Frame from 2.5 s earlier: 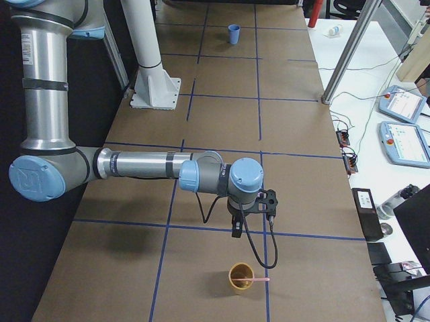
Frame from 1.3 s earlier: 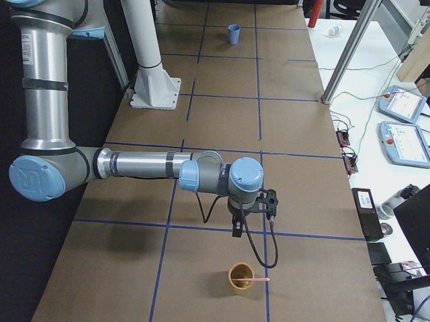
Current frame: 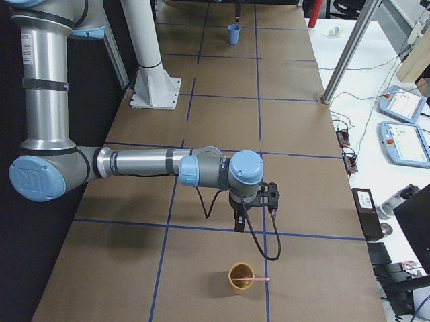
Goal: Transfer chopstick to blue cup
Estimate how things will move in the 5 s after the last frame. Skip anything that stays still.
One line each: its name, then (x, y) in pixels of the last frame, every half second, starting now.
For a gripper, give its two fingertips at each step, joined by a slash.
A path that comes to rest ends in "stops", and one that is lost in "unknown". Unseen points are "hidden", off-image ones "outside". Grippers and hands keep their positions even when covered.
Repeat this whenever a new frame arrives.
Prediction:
blue cup: (234, 34) (234, 34) (234, 34) (235, 35) (240, 39) (247, 45) (243, 61) (239, 77) (237, 86) stops
robot's left gripper: (237, 19)/(237, 23) (234, 25)/(233, 29) (234, 27)/(233, 31) (235, 30)/(235, 31) (237, 29)/(237, 30) (247, 36)/(247, 36) (241, 64)/(241, 64) (239, 77)/(239, 78) (237, 81)/(237, 81) (236, 82)/(236, 83) (238, 75)/(239, 82)
robot's right gripper: (240, 202)/(239, 227) (240, 202)/(239, 227) (240, 202)/(239, 227) (240, 202)/(239, 226) (242, 197)/(241, 222) (243, 194)/(243, 218) stops

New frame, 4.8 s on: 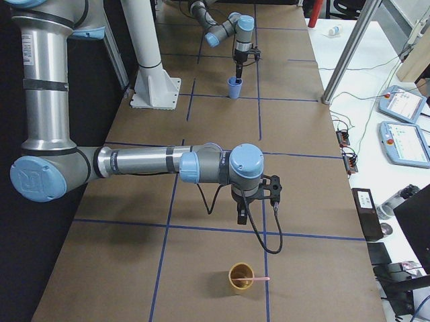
pink chopstick: (251, 279) (251, 279) (251, 279) (251, 279) (251, 279) (251, 279) (252, 277) (254, 275) (259, 254) (270, 209) (280, 164)
robot's left gripper: (237, 79)/(237, 84) (242, 70)/(242, 77) (246, 48)/(247, 55) (250, 38)/(249, 44) (250, 37)/(250, 44) (250, 37)/(249, 43) (250, 37)/(249, 43) (249, 37)/(249, 43) (249, 38)/(249, 44) (249, 38)/(248, 44) (250, 35)/(250, 41)
robot's right gripper: (243, 195)/(242, 219) (242, 194)/(241, 219) (243, 220)/(242, 246) (252, 239)/(251, 267) (257, 254)/(255, 283) (266, 261)/(264, 290) (266, 270)/(264, 289) (270, 274)/(270, 277) (282, 270)/(282, 273) (291, 248)/(291, 251) (300, 167)/(300, 169)

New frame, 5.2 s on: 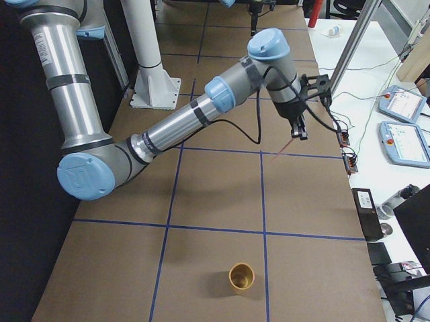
pink chopstick: (284, 148) (272, 121) (260, 94) (248, 68) (246, 69) (244, 73) (243, 77) (243, 78) (243, 78) (243, 78) hidden
robot's left gripper: (253, 31)/(252, 37) (261, 13)/(258, 19) (262, 2)/(258, 9) (260, 1)/(257, 7) (260, 0)/(257, 7) (260, 1)/(257, 7) (260, 1)/(257, 7) (260, 0)/(257, 7) outside/(253, 2) outside outside/(240, 0)
robot's right gripper: (305, 137)/(305, 139) (302, 84)/(302, 86) (279, 63)/(279, 64) (260, 54)/(260, 55) (249, 55)/(249, 56) (246, 58)/(246, 59) (244, 58)/(244, 61) (243, 50)/(241, 60) (248, 60)/(248, 70) (256, 93)/(260, 107) (258, 145)/(264, 162)

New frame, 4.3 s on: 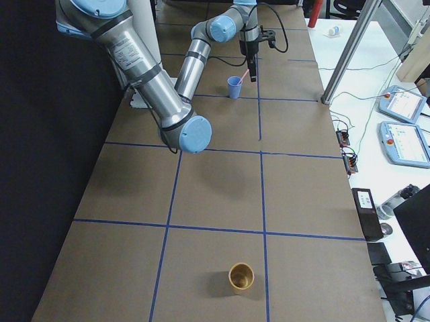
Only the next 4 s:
robot's left gripper: outside outside/(241, 0) outside outside outside/(240, 1) outside outside stops
robot's right gripper: (254, 80)/(257, 92) (259, 126)/(264, 142) (252, 183)/(257, 205) (239, 203)/(241, 226) stops

